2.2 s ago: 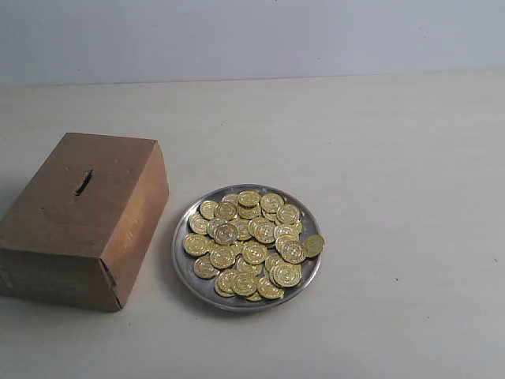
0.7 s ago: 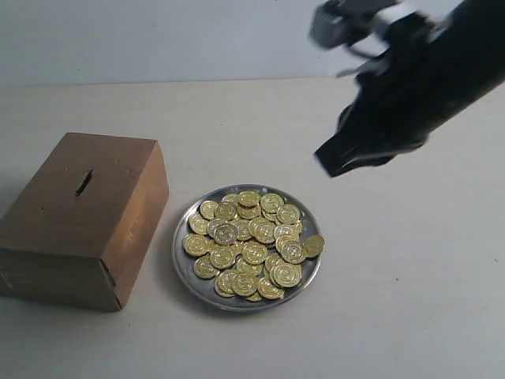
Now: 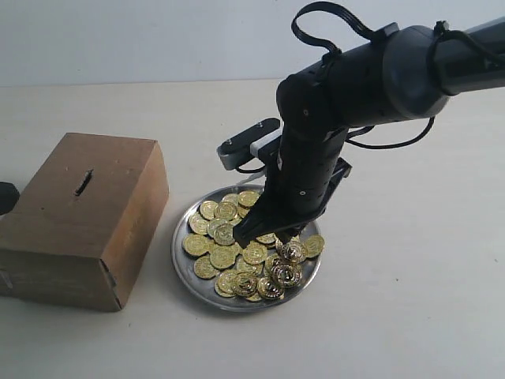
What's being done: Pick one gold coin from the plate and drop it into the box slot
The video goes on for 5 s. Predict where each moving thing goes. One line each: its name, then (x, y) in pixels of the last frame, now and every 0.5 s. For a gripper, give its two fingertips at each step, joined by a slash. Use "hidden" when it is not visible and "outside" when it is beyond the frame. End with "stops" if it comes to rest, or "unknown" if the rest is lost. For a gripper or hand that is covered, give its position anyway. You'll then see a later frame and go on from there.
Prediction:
gold coin: (293, 252) (293, 252) (293, 253) (293, 253) (292, 254) (290, 256) (287, 258) (281, 258) (274, 256) stops
round metal plate of coins: (247, 248) (247, 248) (246, 249) (246, 251) (246, 253) stops
robot's right gripper: (279, 241)/(290, 233) (274, 257)/(301, 238) (275, 261)/(301, 242) (275, 264)/(302, 246) (279, 262)/(298, 249) (285, 258)/(303, 244) (286, 257)/(304, 244) (268, 267)/(286, 255) (262, 268)/(294, 244) stops

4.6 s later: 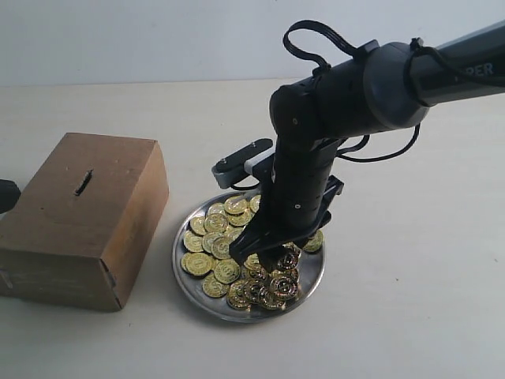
gold coin: (273, 256) (273, 257) (273, 259) (274, 259) (270, 249) (248, 238) (212, 247) (195, 255) (196, 255) hidden (151, 196)
robot's left gripper: (18, 197)/(18, 198) (18, 197)/(18, 198) (16, 196)/(16, 197) (16, 196)/(16, 197) (16, 197)/(16, 197) (46, 202)/(49, 238) (117, 216)/(107, 267) (193, 204)/(179, 253) (205, 228)/(193, 264) (200, 251)/(199, 254) (118, 162)/(119, 164)
robot's right gripper: (263, 270)/(294, 246) (263, 269)/(294, 247) (266, 273)/(296, 250) (270, 270)/(293, 252) (269, 265)/(292, 248) (245, 235)/(262, 211) (204, 268)/(214, 236) (192, 282)/(200, 248) (193, 282)/(200, 249) (189, 282)/(198, 242) (378, 16)/(382, 13)

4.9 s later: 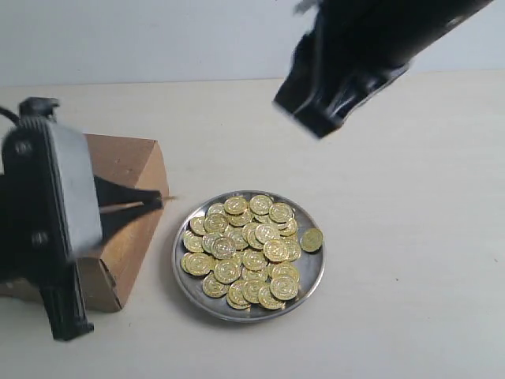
gold coin: (164, 198) (100, 185) (67, 176) (77, 176) (79, 178) hidden hidden hidden hidden hidden hidden
robot's left gripper: (151, 191)/(152, 194) (54, 156)/(56, 156) (61, 186)/(63, 186) (72, 179)/(73, 179) (72, 181)/(74, 181) (63, 174)/(86, 176) outside outside outside outside outside
robot's right gripper: (295, 98)/(308, 79) outside outside outside outside outside outside outside (491, 243)/(491, 242) (493, 240)/(493, 240) outside

